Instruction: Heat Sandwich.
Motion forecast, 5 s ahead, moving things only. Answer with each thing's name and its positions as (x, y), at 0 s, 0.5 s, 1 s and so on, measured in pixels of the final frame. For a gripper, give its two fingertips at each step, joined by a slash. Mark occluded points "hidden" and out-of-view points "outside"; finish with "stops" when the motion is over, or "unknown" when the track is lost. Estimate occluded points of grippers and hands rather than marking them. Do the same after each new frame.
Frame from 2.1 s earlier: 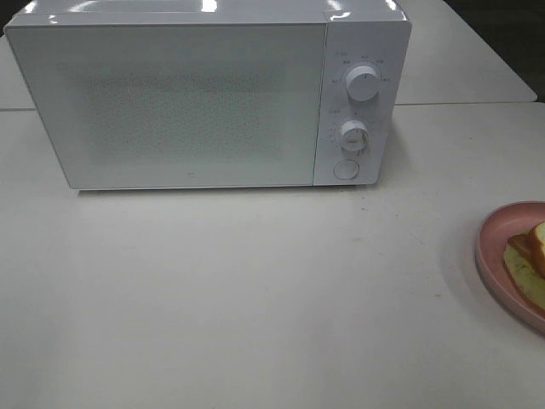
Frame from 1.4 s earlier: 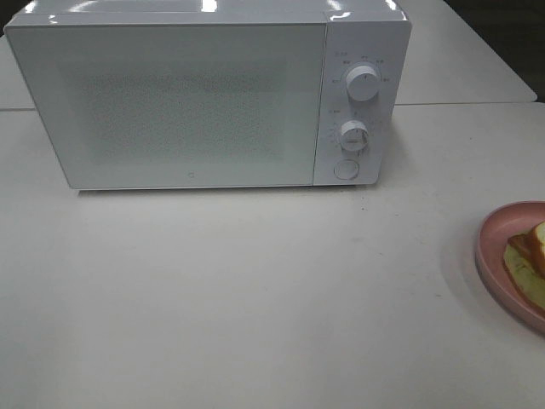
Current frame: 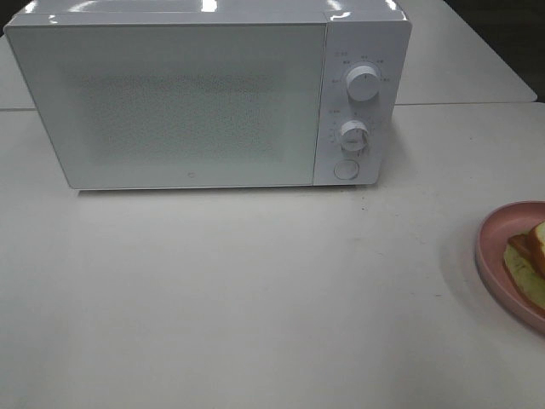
black robot gripper: outside outside (521, 176)/(528, 176) (468, 191)/(475, 191) (415, 205)/(422, 205) (373, 216)/(379, 216) (371, 212)/(377, 215) (370, 211)/(373, 216) (370, 213)/(370, 220) (370, 213)/(370, 220) (363, 193)/(363, 200)

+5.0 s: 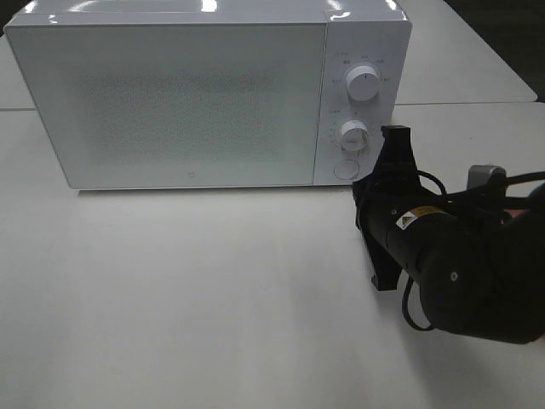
white microwave door: (179, 107) (179, 107) (179, 107) (177, 112) (171, 125) (166, 138) (137, 164) (93, 198) (87, 203) stops
black robot gripper: (363, 193)/(363, 200) (354, 178)/(354, 184) (348, 169)/(348, 175) (344, 167)/(344, 173) (344, 167)/(344, 173) (344, 168)/(344, 174) (344, 167)/(344, 173) (345, 166)/(345, 172) (348, 175)/(349, 181) (344, 202)/(347, 208) (362, 248)/(368, 251)

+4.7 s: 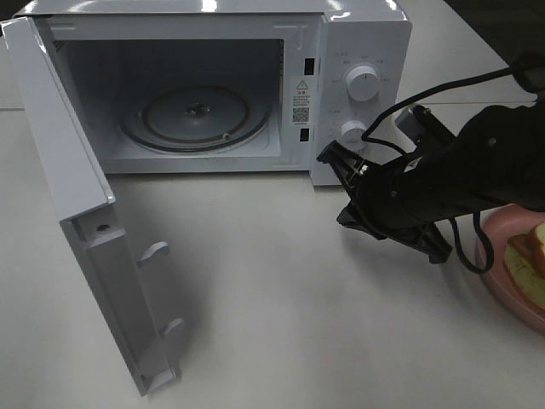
black robot gripper: (340, 216)/(343, 222) (376, 270)/(384, 271) (430, 300)/(441, 294) (471, 283)/(491, 268) (462, 272)/(495, 245) (456, 292)/(501, 257) (446, 299)/(513, 268) (460, 302)/(510, 278) (486, 295)/(502, 282) (489, 299)/(502, 286) (492, 297)/(503, 285)

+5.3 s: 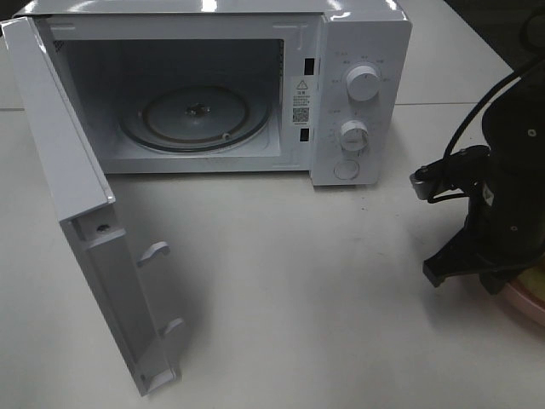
pink plate with sandwich: (543, 256) (541, 238) (516, 248) (473, 242) (417, 237) (367, 225) (333, 211) (316, 203) (295, 196) (260, 190) (226, 172)
black robot gripper: (492, 291)/(503, 280) (492, 291)/(502, 279) (477, 303)/(485, 291) (459, 309)/(466, 297) (429, 312)/(434, 297) (400, 307)/(404, 290) (380, 287)/(384, 270) (373, 265)/(377, 250) (360, 245)/(362, 233) (319, 234)/(321, 221) (277, 211)/(279, 199)

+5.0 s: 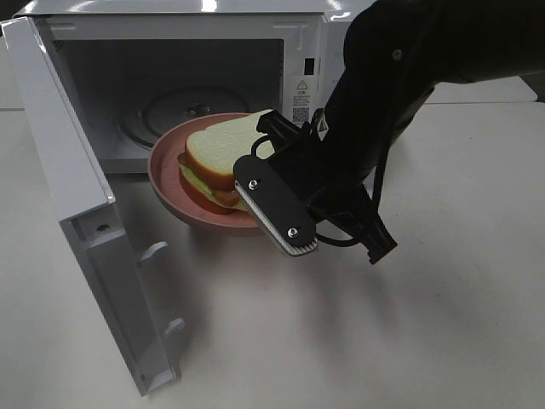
pink plate with sandwich: (226, 172) (214, 159) (203, 147) (194, 135) (193, 127) (194, 115) (192, 116) (197, 112) stops
black robot gripper: (277, 211)/(279, 199) (261, 198)/(263, 186) (245, 184)/(247, 173) (231, 171)/(232, 161) (221, 160)/(223, 150) (213, 148)/(215, 139) (209, 150)/(211, 140) (211, 146)/(212, 137) (213, 143)/(214, 134) (213, 146)/(213, 131) (212, 154)/(212, 122)

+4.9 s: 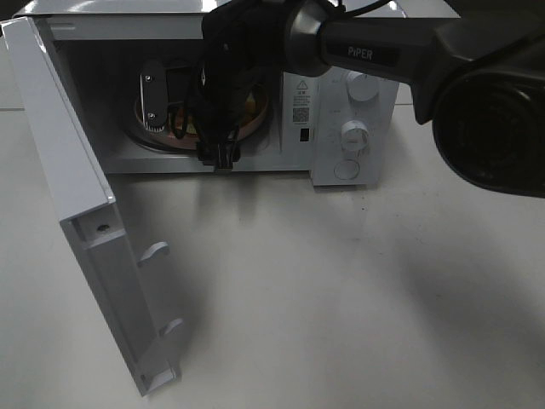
black robot gripper: (212, 153)/(212, 123) (214, 158)/(213, 119) (230, 167)/(227, 124) (252, 179)/(249, 130) (281, 194)/(280, 142) (313, 210)/(313, 157) (377, 252)/(382, 194) (452, 287)/(470, 236) (503, 299)/(535, 260) outside outside

